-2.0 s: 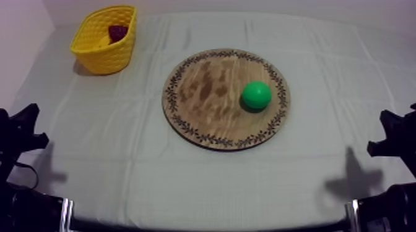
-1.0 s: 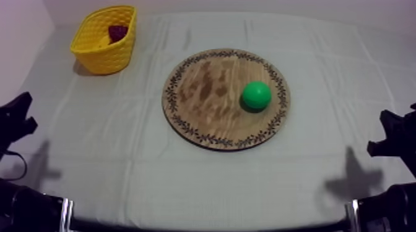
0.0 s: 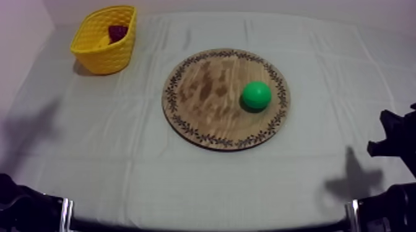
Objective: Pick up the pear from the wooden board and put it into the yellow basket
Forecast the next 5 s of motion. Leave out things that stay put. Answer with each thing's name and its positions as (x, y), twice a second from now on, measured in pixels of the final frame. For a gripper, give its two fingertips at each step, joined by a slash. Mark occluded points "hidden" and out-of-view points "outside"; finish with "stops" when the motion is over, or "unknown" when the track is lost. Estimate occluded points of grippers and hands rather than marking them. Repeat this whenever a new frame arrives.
robot's left gripper: outside outside outside (236, 32)/(236, 32) (254, 61)/(254, 61) (236, 53)/(269, 58) (223, 49)/(271, 55) (224, 56)/(270, 62) (231, 69)/(274, 78) (230, 70)/(271, 80) (228, 85)/(268, 100)

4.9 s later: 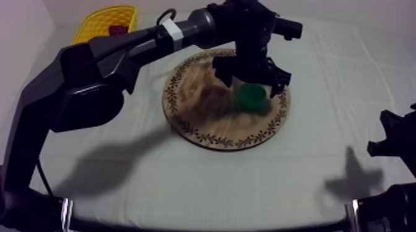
green pear: (252, 97) (253, 96) (253, 96) (253, 96) (252, 95) (212, 74) (163, 48) (114, 21) (104, 1) (109, 11) (115, 21)
robot's left gripper: (228, 78)/(268, 93) (230, 87)/(270, 99) (227, 83)/(266, 96) (228, 88)/(266, 99) (234, 90)/(261, 97) (224, 74)/(252, 81) (163, 50)/(192, 56) (104, 26)/(131, 26) (95, 8)/(119, 4) (102, 19)/(124, 16) (100, 23)/(124, 19)

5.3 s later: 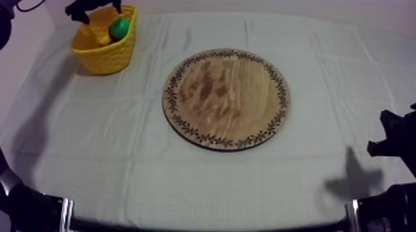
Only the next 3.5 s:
green pear: (120, 29) (115, 45) stops
robot's left gripper: (88, 21)/(122, 14) (67, 10)/(101, 1) outside outside (12, 53)/(12, 53) (31, 104)/(31, 104) (36, 113)/(36, 113) (34, 112)/(34, 112)

